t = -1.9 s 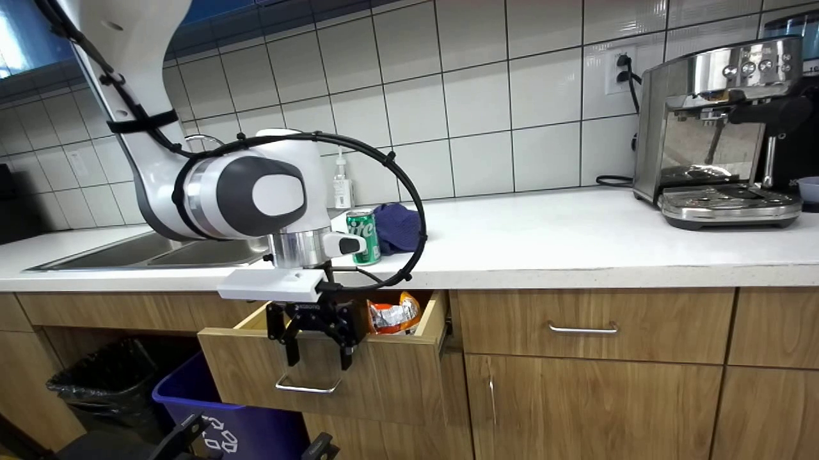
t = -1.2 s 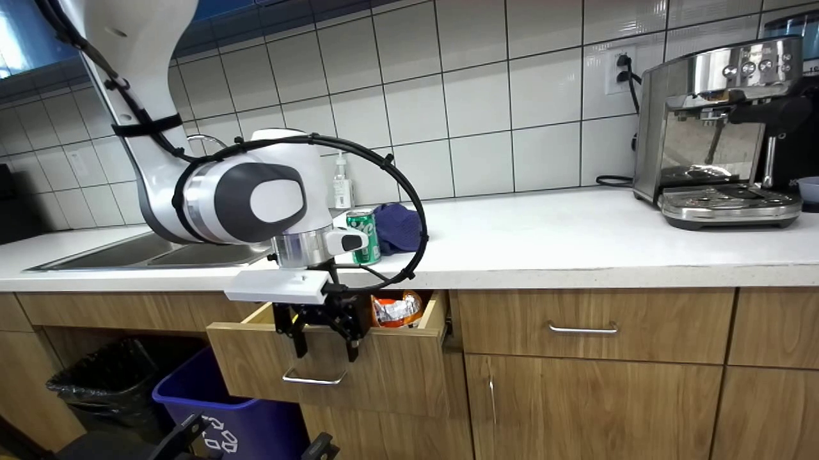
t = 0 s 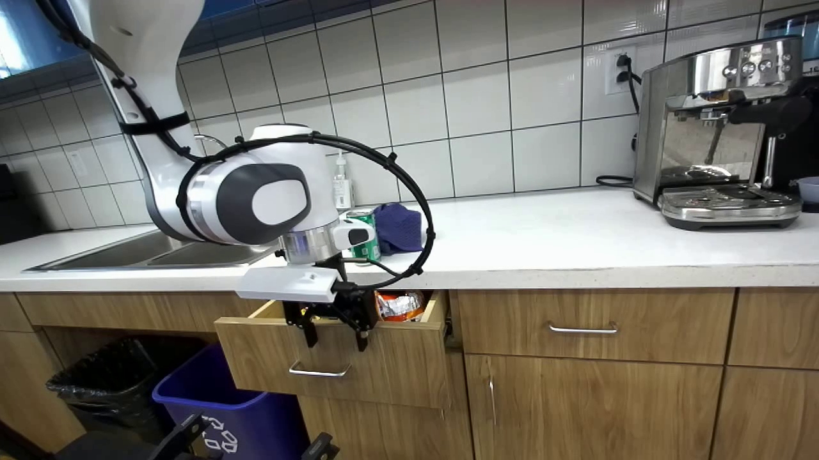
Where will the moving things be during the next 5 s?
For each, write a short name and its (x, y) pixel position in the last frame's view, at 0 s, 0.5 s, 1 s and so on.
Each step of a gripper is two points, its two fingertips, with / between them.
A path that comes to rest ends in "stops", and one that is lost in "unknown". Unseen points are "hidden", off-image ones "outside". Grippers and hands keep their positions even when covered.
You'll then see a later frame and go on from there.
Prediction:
wooden drawer with metal handle: (338, 350) (338, 350) (341, 346) (348, 339) (351, 334) (354, 331) stops
orange snack bag: (399, 309) (399, 309) (402, 307) (406, 302) (409, 298) (409, 296) hidden hidden hidden hidden hidden
gripper: (362, 347)/(314, 346) (362, 347)/(313, 345) (364, 341)/(317, 340) (374, 323)/(330, 320) (378, 315)/(335, 313) (382, 310)/(339, 308) (384, 306)/(343, 304) (387, 301)/(345, 299) (383, 300)/(342, 297) (373, 311)/(330, 306) (369, 311)/(324, 309)

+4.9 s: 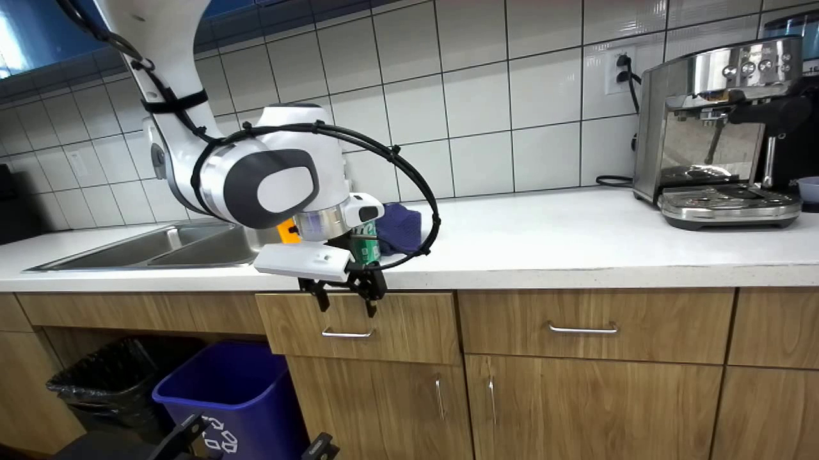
gripper: (371, 313)/(326, 310) (372, 292)/(327, 292) (379, 269)/(337, 267) (376, 264)/(338, 257) (360, 270)/(323, 262) (330, 277)/(292, 269) (310, 279)/(269, 273) (309, 272)/(264, 272) (322, 256)/(280, 256) (323, 260)/(280, 259) (314, 261)/(271, 259)

